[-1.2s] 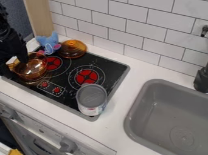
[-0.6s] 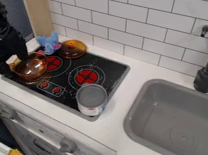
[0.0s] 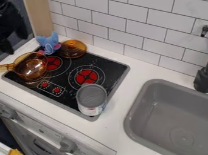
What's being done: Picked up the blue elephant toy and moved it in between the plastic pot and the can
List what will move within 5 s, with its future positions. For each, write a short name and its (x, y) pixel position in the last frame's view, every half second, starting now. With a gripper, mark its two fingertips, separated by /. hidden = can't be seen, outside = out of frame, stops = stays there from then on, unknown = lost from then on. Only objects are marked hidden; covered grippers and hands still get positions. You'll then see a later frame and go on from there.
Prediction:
blue elephant plush toy: (48, 44) (48, 44) (48, 44) (50, 44) (52, 44) (52, 44) (51, 40) (62, 42) (69, 54) (64, 71) (61, 85)
black robot gripper: (12, 54)/(25, 39) (26, 48)/(39, 35) (37, 48)/(50, 36) (45, 49)/(56, 39) (48, 48)/(56, 41) (49, 48)/(56, 41) (48, 44)/(55, 37) (58, 46)/(67, 39) (65, 59)/(75, 51) (59, 76)/(70, 67) (56, 90)/(68, 81)

